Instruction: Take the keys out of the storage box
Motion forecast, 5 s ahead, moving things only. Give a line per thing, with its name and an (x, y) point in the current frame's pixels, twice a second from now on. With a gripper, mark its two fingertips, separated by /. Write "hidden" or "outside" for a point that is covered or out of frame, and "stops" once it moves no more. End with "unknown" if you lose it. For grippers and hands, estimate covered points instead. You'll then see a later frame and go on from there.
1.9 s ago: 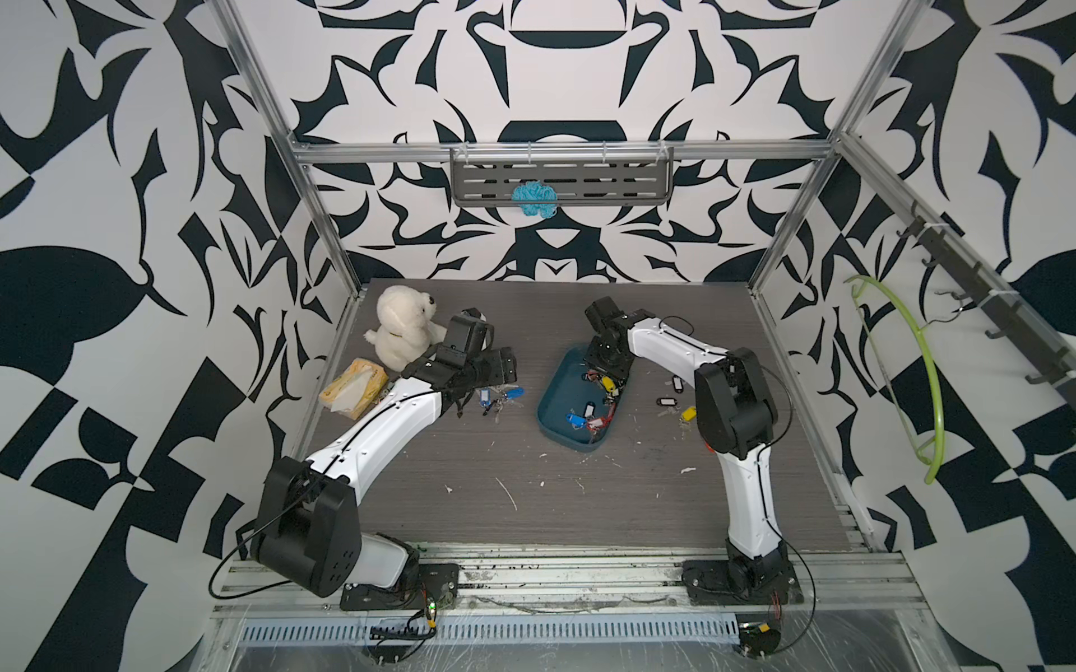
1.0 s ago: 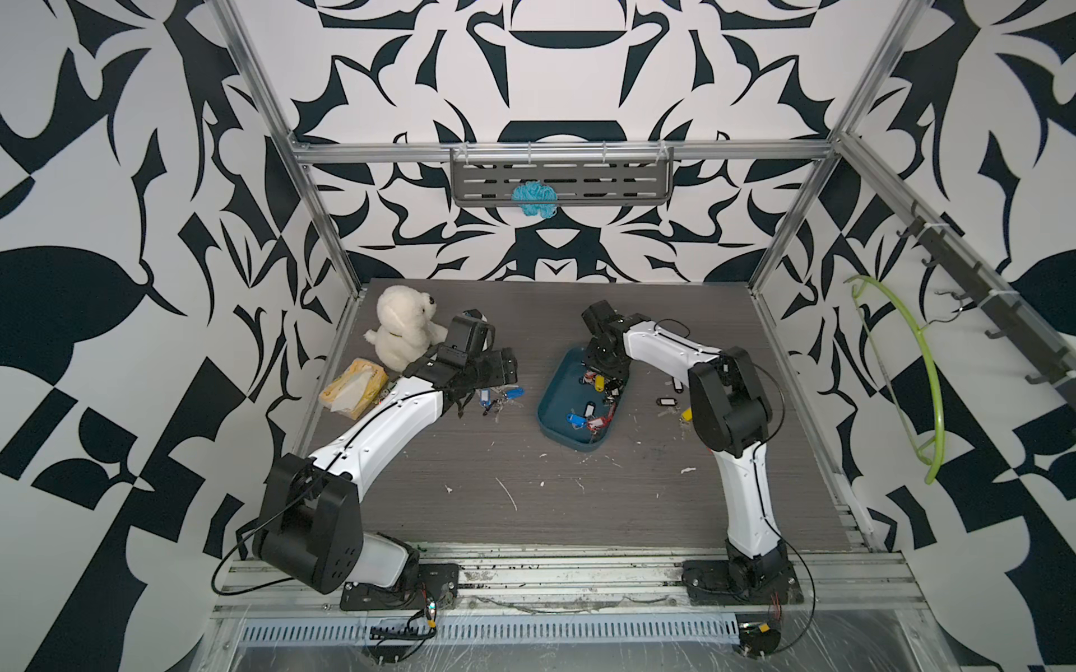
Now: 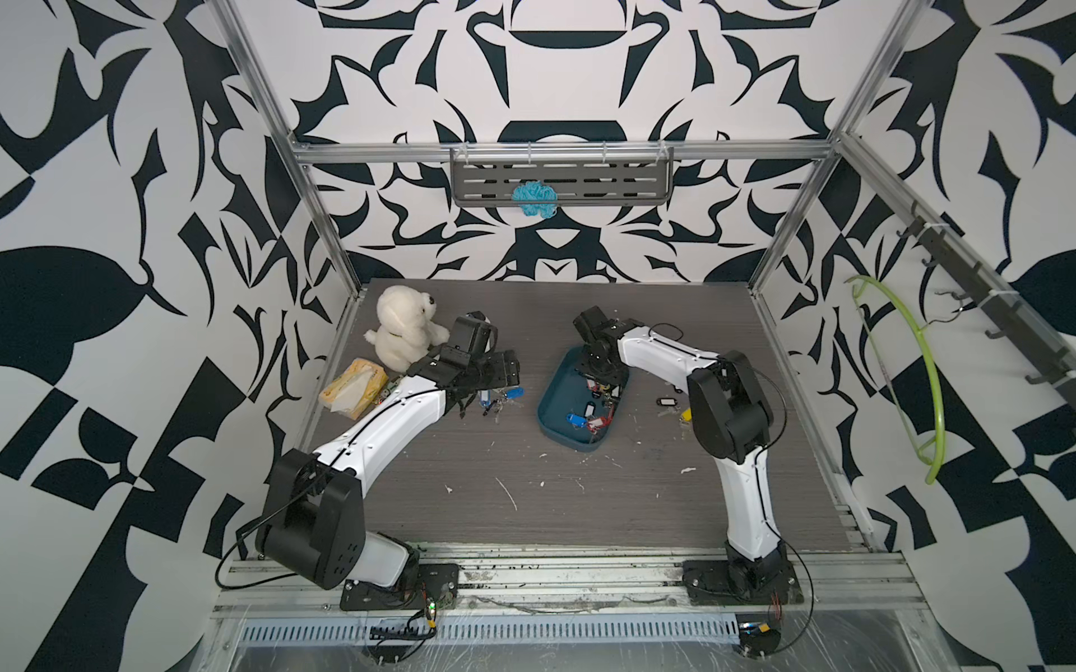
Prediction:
robot's right gripper: (589, 372)/(595, 374) (588, 378)/(593, 380) (581, 382)/(601, 387) (577, 390)/(594, 393) (585, 393)/(585, 393) (588, 391)/(588, 391) (589, 363)/(592, 364) (583, 396)/(597, 397) (581, 403)/(592, 403) (585, 397)/(585, 397) (576, 387)/(598, 387)

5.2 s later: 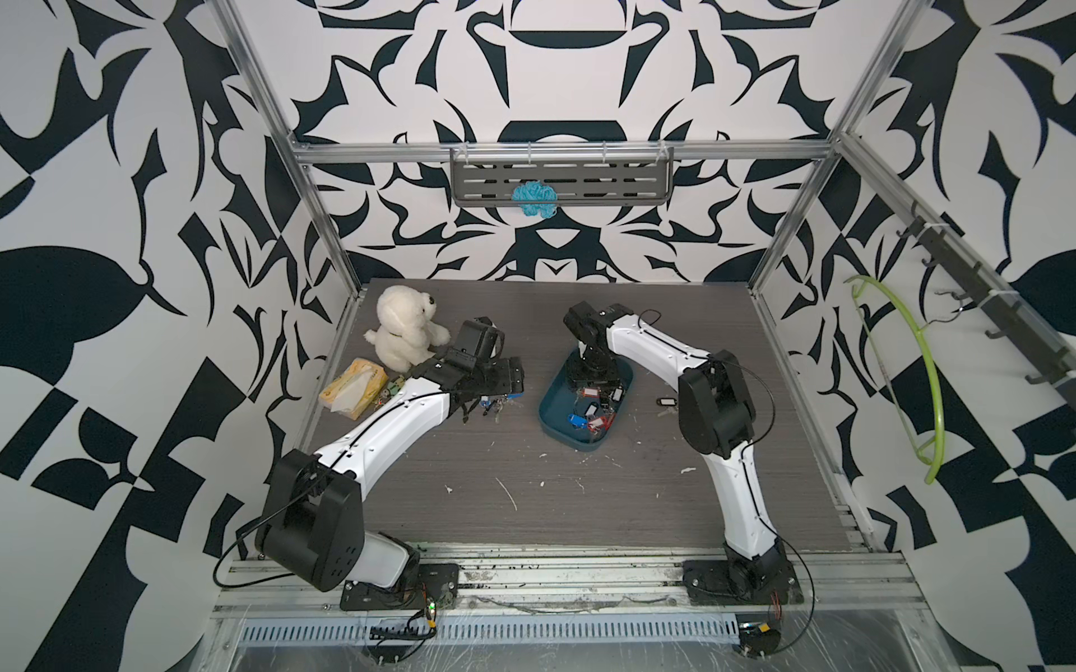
key with red tag: (590, 393) (588, 391) (589, 391) (585, 376) (625, 361) (655, 365) (651, 375) stops
robot's right gripper: (571, 387)/(599, 386) (574, 384)/(590, 384) (581, 385)/(584, 385) (582, 372)/(582, 372) (619, 341)/(619, 341) (663, 357)/(663, 357) (648, 367)/(666, 373) (633, 346)/(651, 351) (583, 376)/(605, 377) (581, 367)/(602, 367) (585, 376)/(605, 374)

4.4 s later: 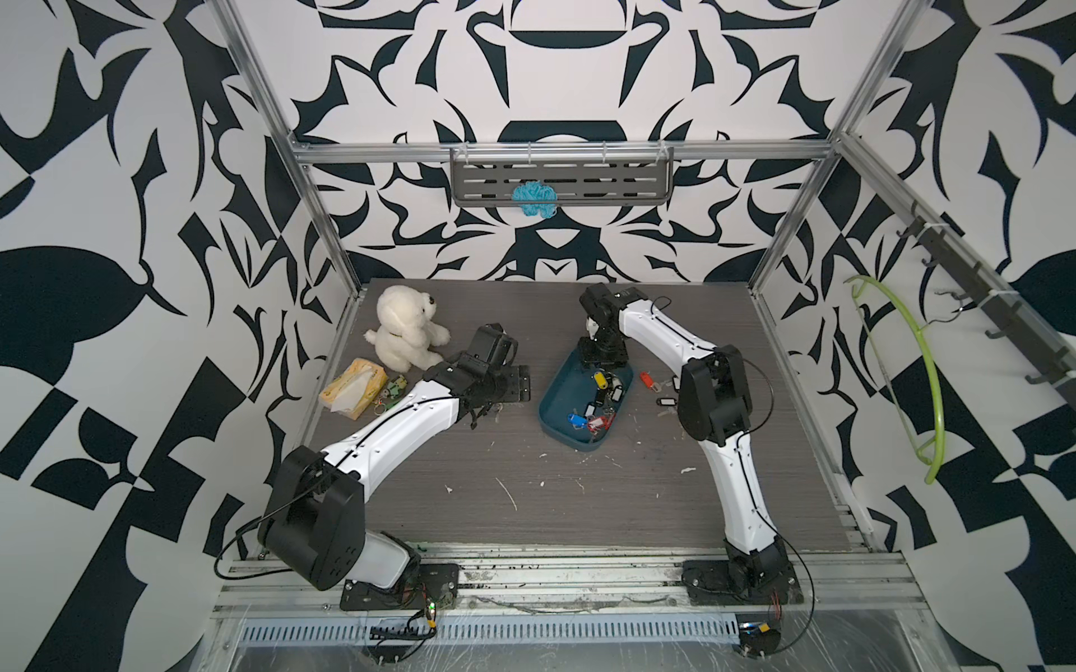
key with yellow tag: (600, 380) (598, 383) (596, 387) (595, 388) (594, 387) (594, 387) (594, 385) (594, 383) (595, 382) (604, 377) (630, 369)
robot's right gripper: (581, 367)/(602, 367) (584, 374)/(605, 373) (590, 384)/(601, 383) (595, 382)/(595, 382) (587, 374)/(603, 374) (583, 379)/(596, 380) (582, 378)/(594, 380) (580, 365)/(591, 367) (584, 371)/(592, 372) (590, 370)/(590, 370) (605, 343)/(605, 343)

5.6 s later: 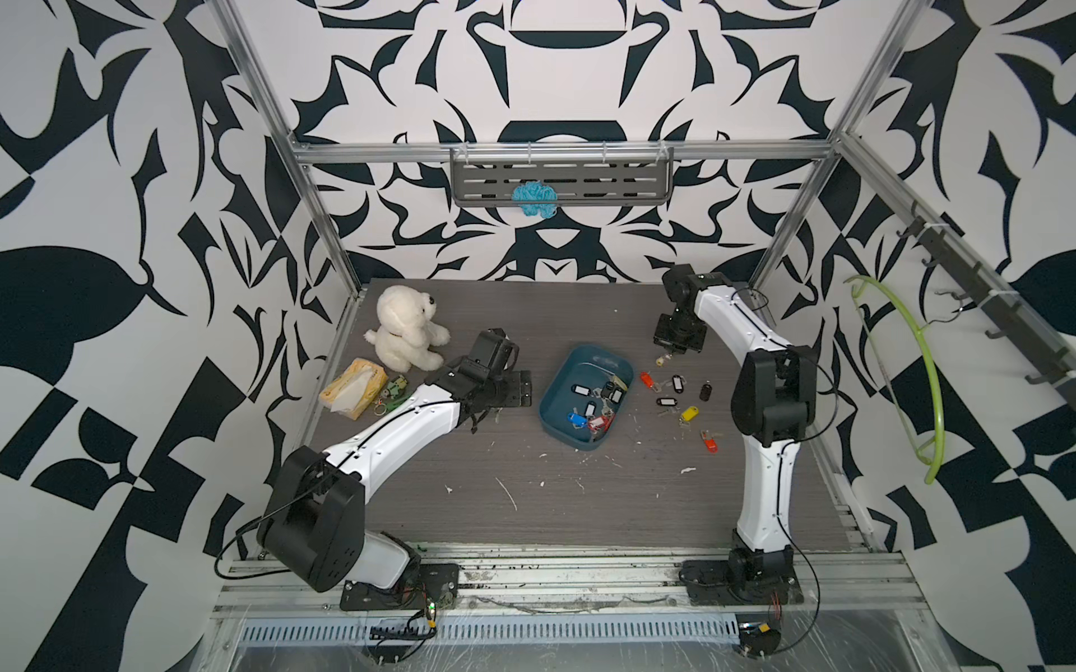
robot's left gripper: (496, 390)/(531, 389) (504, 387)/(540, 387) (536, 362)/(569, 366) (576, 376)/(609, 386) (568, 385)/(600, 397) (571, 388)/(600, 400) (576, 392)/(599, 393) (600, 392)/(621, 387) (593, 396)/(611, 391) (584, 388)/(602, 387) (583, 384)/(601, 388)
robot's right gripper: (669, 348)/(669, 348) (655, 347)/(677, 354) (680, 349)/(691, 354) (676, 383)/(692, 390) (672, 388)/(687, 395) (672, 389)/(687, 396) (673, 391)/(686, 397) (674, 392)/(686, 398) (673, 395)/(685, 401) (673, 401)/(685, 407) (673, 404)/(685, 409)

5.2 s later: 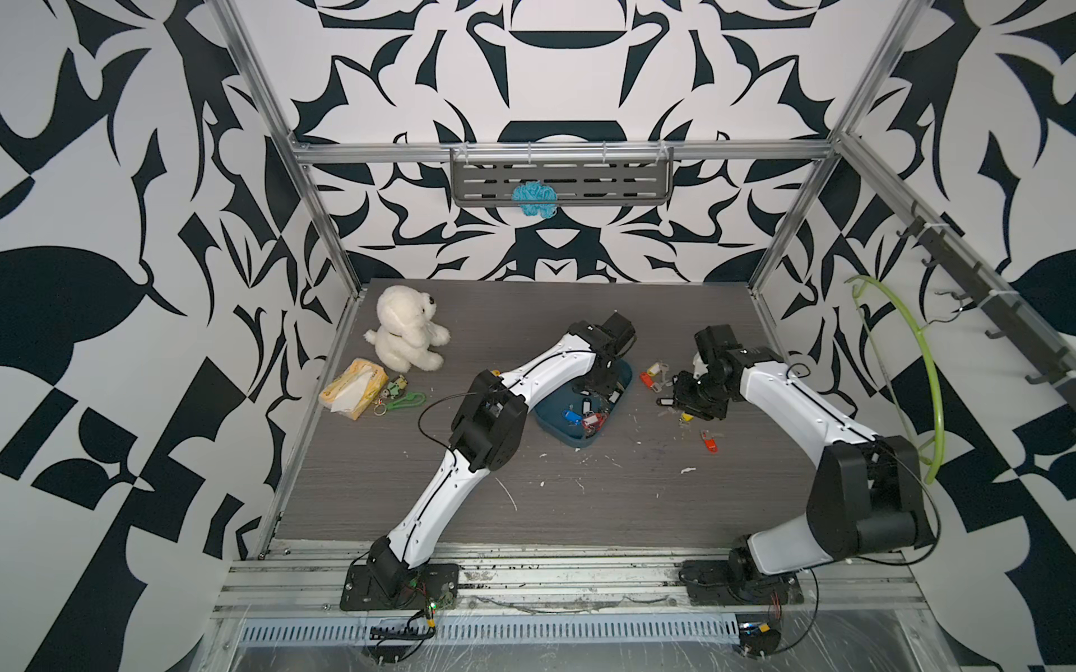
key with black tag: hidden hidden hidden hidden (587, 373) (547, 378) (512, 407) (511, 425) (516, 430) stops
robot's left gripper: (586, 386)/(603, 392) (583, 387)/(599, 395) (584, 387)/(596, 393) (589, 388)/(590, 389) (586, 376)/(587, 377) (562, 354)/(563, 354) (507, 393)/(508, 394) (498, 420)/(508, 421) (483, 415)/(517, 417) (476, 399)/(514, 399) (476, 401)/(514, 401)
robot's right gripper: (673, 404)/(685, 409) (673, 406)/(685, 411) (673, 407)/(684, 411) (674, 409)/(684, 413) (674, 413)/(683, 416) (675, 412)/(684, 415) (667, 415)/(675, 419) (638, 397)/(655, 402) (601, 379)/(619, 380) (589, 391)/(605, 387) (594, 397)/(608, 392)

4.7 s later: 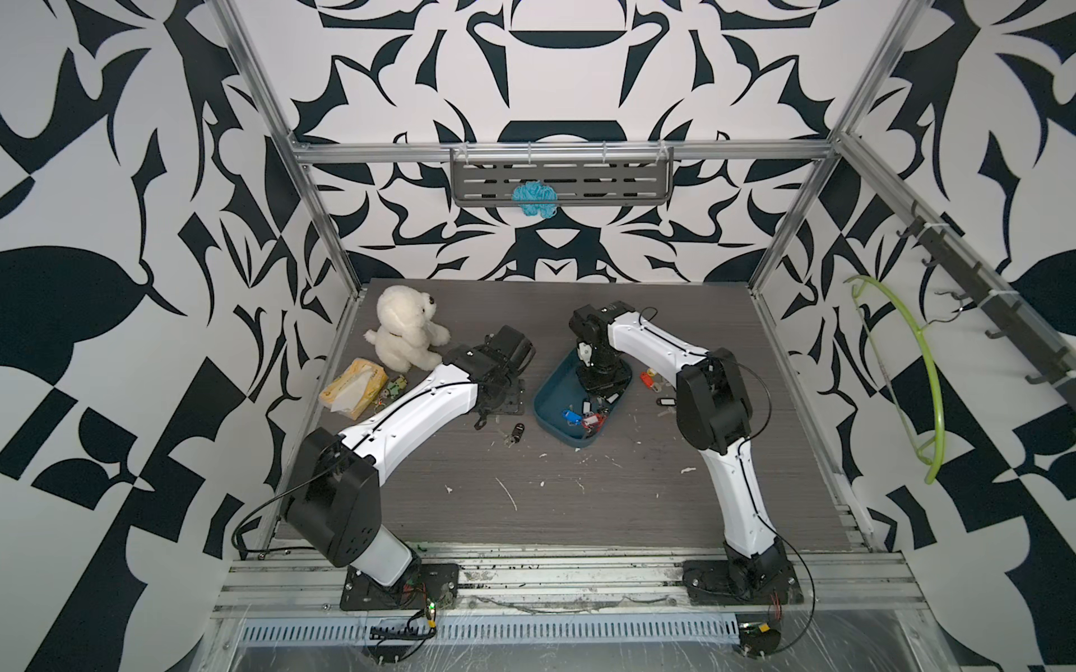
key with black and white tag: (612, 396) (612, 396) (612, 396) (613, 393) (610, 379) (603, 380) (596, 396) (590, 410) stops
robot's right gripper: (590, 398)/(604, 394) (596, 394)/(608, 389) (595, 396)/(606, 392) (600, 392)/(600, 392) (599, 366)/(599, 366) (598, 359)/(598, 359) (582, 394)/(595, 394) (585, 392)/(598, 391) (584, 396)/(595, 396) (587, 403)/(595, 403) (590, 394)/(590, 394)

